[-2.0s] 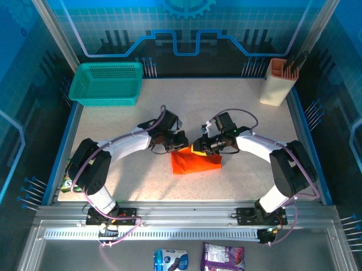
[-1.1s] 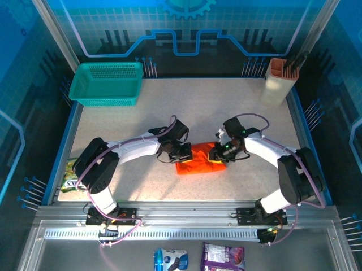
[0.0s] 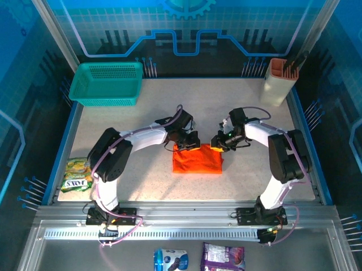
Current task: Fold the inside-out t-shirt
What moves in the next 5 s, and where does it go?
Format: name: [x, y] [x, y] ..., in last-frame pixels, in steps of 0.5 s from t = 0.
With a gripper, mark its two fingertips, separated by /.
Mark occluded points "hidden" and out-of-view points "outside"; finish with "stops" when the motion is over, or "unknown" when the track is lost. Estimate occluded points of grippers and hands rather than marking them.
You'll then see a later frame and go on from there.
robot's left gripper: [198, 147]/[199, 147] [198, 148]/[199, 148] [181, 141]/[181, 141] [178, 143]/[179, 143] [197, 153]/[197, 153] [195, 158]/[195, 158] [195, 158]/[195, 158] [195, 158]/[195, 158] [195, 158]/[195, 158] [193, 156]/[194, 156] [180, 156]/[181, 156]
robot's right gripper: [211, 148]/[214, 149] [210, 143]/[212, 145] [196, 147]/[199, 148] [209, 140]/[213, 142] [218, 156]/[226, 159] [216, 157]/[224, 159] [217, 157]/[220, 158] [217, 155]/[220, 157] [216, 159]/[222, 162] [219, 159]/[219, 159] [221, 157]/[221, 157]

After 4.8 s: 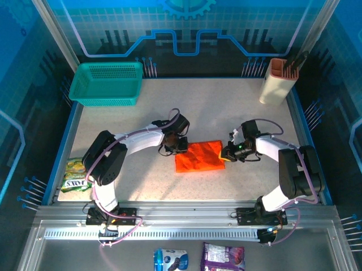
orange t-shirt: [200, 156] [205, 151] [256, 132] [226, 141] [197, 151] [191, 153] stops
robot's left gripper: [182, 152]/[184, 152] [180, 153]/[183, 153] [175, 143]/[178, 142] [163, 148]/[166, 147] [155, 148]/[158, 146] [165, 144]/[167, 144] [181, 162]/[182, 162] [174, 156]/[178, 155] [171, 145]/[173, 144] [170, 139]/[174, 138] [151, 140]/[166, 134]
robot's right gripper: [220, 157]/[220, 157] [226, 148]/[226, 148] [264, 120]/[264, 120] [219, 144]/[219, 144] [169, 159]/[174, 158] [182, 135]/[187, 137] [196, 144]/[198, 146] [196, 139]/[199, 141] [186, 163]/[189, 164] [195, 151]/[200, 153] [178, 153]/[198, 148]

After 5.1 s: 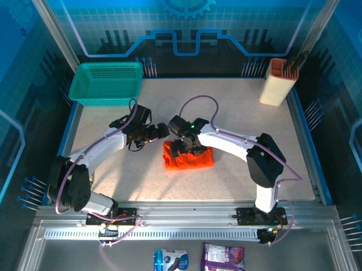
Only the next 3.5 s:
orange t-shirt: [188, 154] [191, 152] [230, 141] [252, 131] [259, 122] [262, 121] [264, 121] [266, 120]
robot's left gripper: [148, 141]/[166, 134] [145, 144]/[163, 137] [143, 143]/[161, 135] [144, 143]/[161, 135] [143, 143]/[160, 135] [138, 142]/[155, 134] [117, 137]/[136, 132] [117, 130]/[136, 130]
robot's right gripper: [178, 153]/[197, 149] [182, 156]/[201, 153] [221, 141]/[238, 143] [245, 131]/[263, 131] [254, 122]/[272, 115] [252, 118]/[271, 112] [237, 132]/[256, 130] [235, 130]/[254, 128]

